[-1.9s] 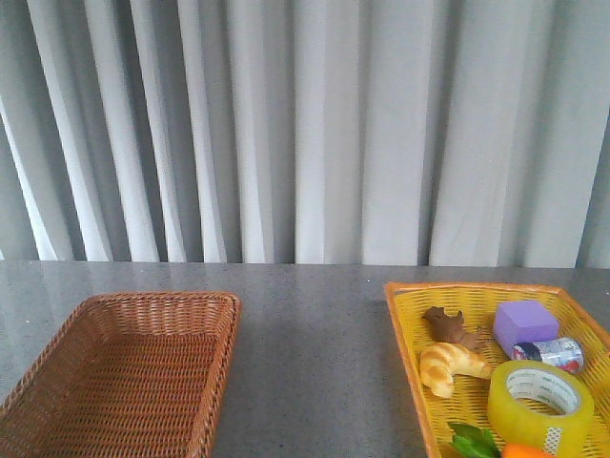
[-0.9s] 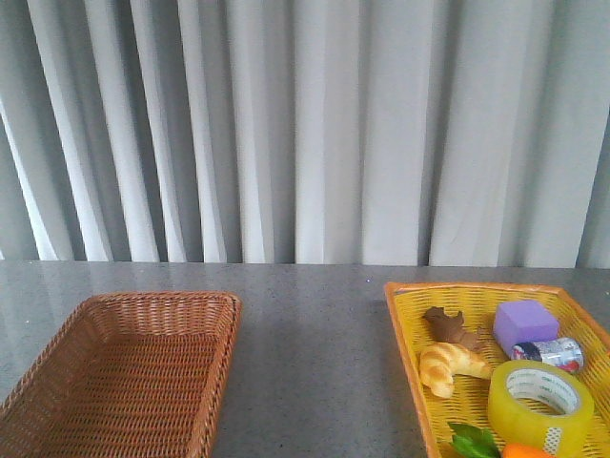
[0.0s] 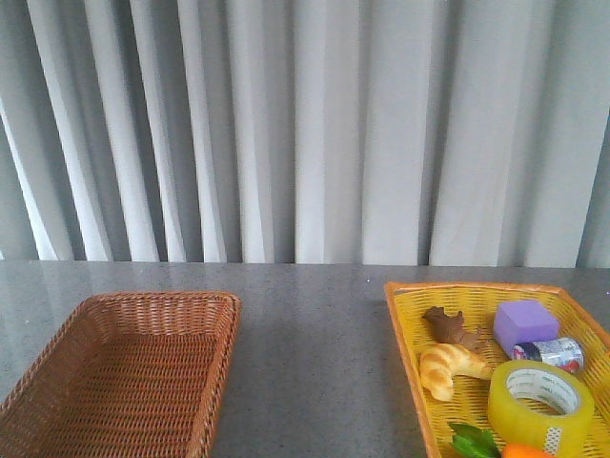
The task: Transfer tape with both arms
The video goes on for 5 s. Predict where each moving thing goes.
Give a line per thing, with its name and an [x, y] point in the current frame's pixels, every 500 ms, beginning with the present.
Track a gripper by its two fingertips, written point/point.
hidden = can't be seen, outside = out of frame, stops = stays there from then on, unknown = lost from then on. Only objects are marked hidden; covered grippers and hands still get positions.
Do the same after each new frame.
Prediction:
yellow tape roll: [540, 409] [540, 409] [540, 409] [540, 409] [540, 409] [540, 409] [540, 409] [541, 409] [543, 406] [533, 373] [422, 323]
robot's left gripper: outside outside outside outside outside outside/[20, 433] outside/[45, 448] stops
robot's right gripper: outside outside outside outside outside outside [599, 392]/outside [568, 392]/outside [574, 401]/[591, 402] [583, 365]/[600, 365] [450, 308]/[463, 305]

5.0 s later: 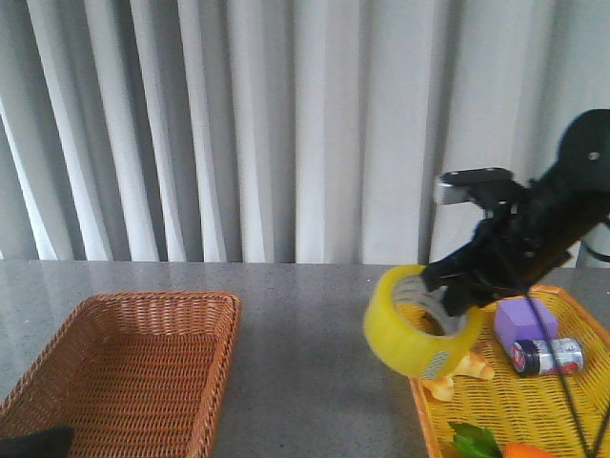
yellow tape roll: [422, 323] [310, 413] [316, 421] [316, 421] [316, 421] [316, 421] [316, 421] [316, 421] [316, 421] [318, 412] [268, 329]
robot's left gripper: outside/[45, 448] outside/[45, 448] outside/[45, 448] outside/[45, 448] outside/[48, 434] [85, 323]/[138, 349] [259, 339]/[295, 374] [294, 356]/[320, 381] [292, 400]/[312, 420] [296, 394]/[307, 404] [266, 305]/[278, 315]
robot's right gripper: [450, 308]/[464, 305] [332, 392]/[343, 383] [318, 383]/[342, 366] [371, 336]/[407, 319] outside outside stops

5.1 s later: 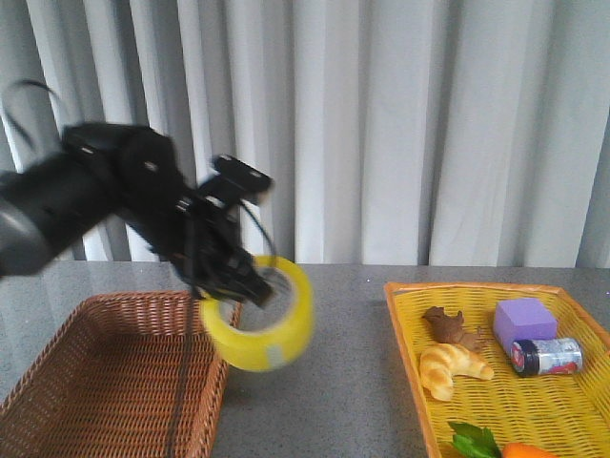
yellow tape roll: [257, 313] [134, 311] [148, 369] [150, 380] stops
robot's left gripper: [237, 288]/[250, 297] [106, 293]/[120, 298] [124, 352]/[137, 357] [114, 336]/[144, 346] [71, 227]/[114, 232] outside/[9, 394] outside outside outside outside outside

